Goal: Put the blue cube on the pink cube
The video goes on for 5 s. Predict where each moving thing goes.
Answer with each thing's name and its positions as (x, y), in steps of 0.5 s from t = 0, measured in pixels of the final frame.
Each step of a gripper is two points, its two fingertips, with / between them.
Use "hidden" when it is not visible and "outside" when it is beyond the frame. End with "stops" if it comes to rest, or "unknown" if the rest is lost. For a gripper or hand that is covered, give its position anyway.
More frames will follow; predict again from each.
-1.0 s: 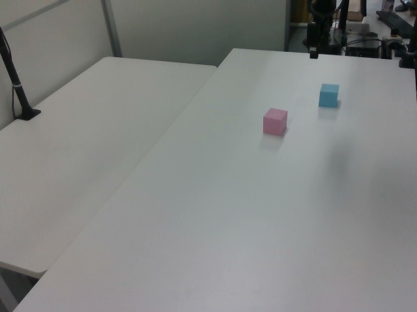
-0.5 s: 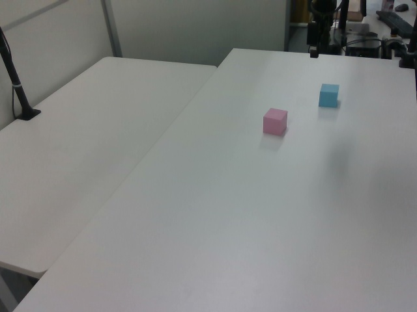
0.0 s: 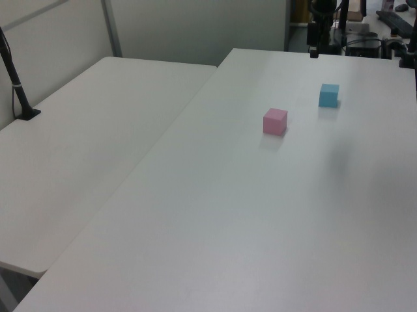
blue cube: (329, 96) (329, 96) (329, 96) (329, 96) (329, 96) (326, 94) (326, 93) (325, 93) (316, 84) (301, 85) (283, 98)
gripper: (324, 46)/(315, 58) (325, 44)/(316, 57) (336, 38)/(328, 50) (341, 57)/(336, 69) (340, 76)/(338, 89) (337, 82)/(334, 95) (337, 84)/(333, 98) (336, 84)/(332, 98) (329, 86)/(326, 95) (300, 75)/(295, 83) (285, 95)/(280, 103)

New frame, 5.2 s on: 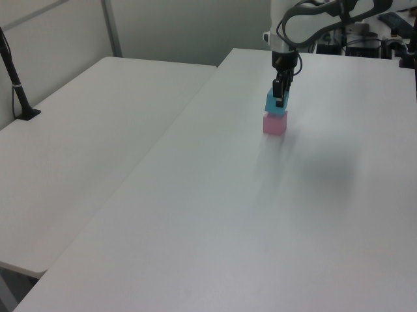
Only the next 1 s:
gripper: (285, 99)/(280, 107) (286, 101)/(281, 111) (291, 88)/(280, 101)

